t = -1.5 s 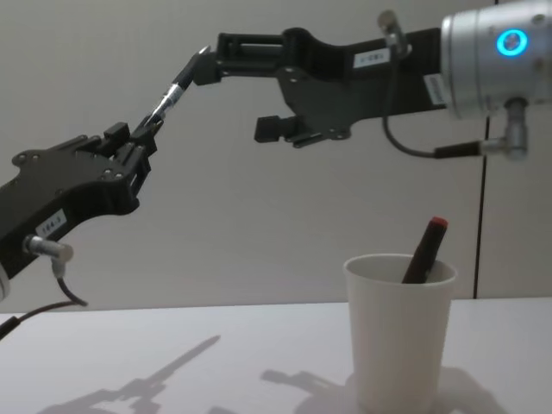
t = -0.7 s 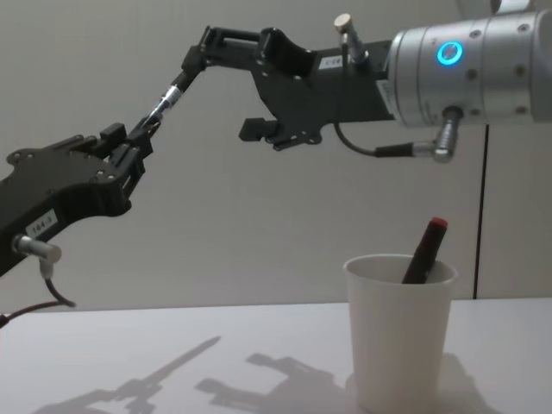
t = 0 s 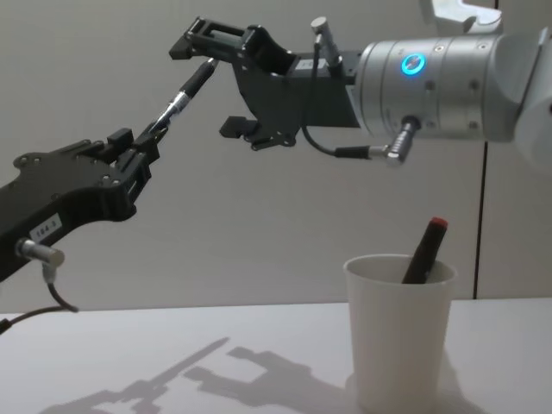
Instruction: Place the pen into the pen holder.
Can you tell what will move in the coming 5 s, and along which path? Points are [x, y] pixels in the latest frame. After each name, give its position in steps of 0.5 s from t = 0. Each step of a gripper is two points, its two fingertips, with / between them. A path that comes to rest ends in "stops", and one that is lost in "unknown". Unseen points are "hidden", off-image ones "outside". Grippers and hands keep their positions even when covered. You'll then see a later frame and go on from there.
black and silver pen: [174, 106] [172, 108] [169, 109] [167, 111] [167, 112] [167, 112] [166, 112] [165, 114] [174, 109] [230, 76] [291, 68]
left gripper: [129, 135]/[151, 140] [126, 136]/[148, 142] [123, 138]/[146, 144] [122, 139]/[144, 145] [122, 140]/[143, 145] [122, 141]/[143, 146] [121, 140]/[145, 146] [113, 137]/[154, 146] [99, 135]/[170, 149] [95, 135]/[173, 151] [92, 135]/[175, 152]
right gripper: [171, 53]/[221, 129] [154, 59]/[207, 132] [138, 65]/[193, 134] [131, 74]/[181, 132] [138, 85]/[173, 125] [148, 97]/[164, 115] [149, 99]/[164, 115] [150, 100]/[165, 116] [162, 92]/[177, 108] [218, 59]/[233, 72] [277, 50]/[292, 59]

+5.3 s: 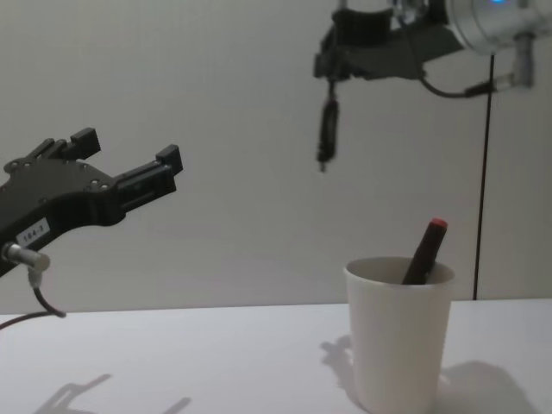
black and silver pen: [332, 85] [401, 135] [475, 194] [488, 179] [474, 141] [428, 168] [393, 175] [367, 298] [362, 306] stops
white paper cup: [400, 332] [400, 332] [400, 332] [400, 332] [400, 332] [400, 332] [400, 332] [392, 331] [381, 331] stops
right gripper: [316, 67]/[330, 73] [379, 119]/[392, 119] [448, 181]/[458, 177] [460, 167]/[470, 163] [446, 129]/[456, 125] [400, 154]/[411, 149] [367, 159]/[377, 154] [339, 174]/[350, 167] [317, 184]/[328, 176] [307, 163]/[318, 155] [309, 126]/[321, 118]

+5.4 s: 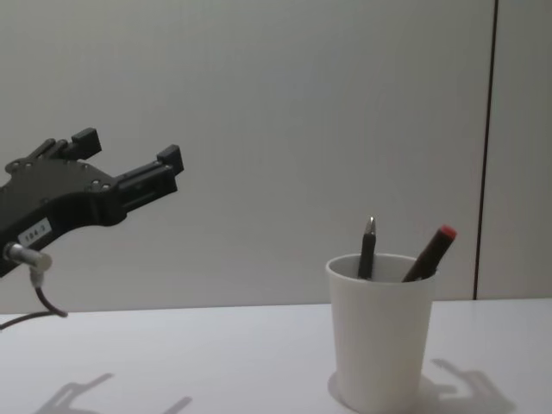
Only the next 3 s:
left gripper: [93, 135]/[176, 152] [141, 154]/[222, 173] [183, 172]/[263, 195] [196, 178]/[275, 204] stops
right gripper: outside outside [381, 51]/[402, 47] [401, 94]/[444, 88] [433, 165]/[514, 154] [470, 223]/[550, 211] [473, 227]/[550, 216]

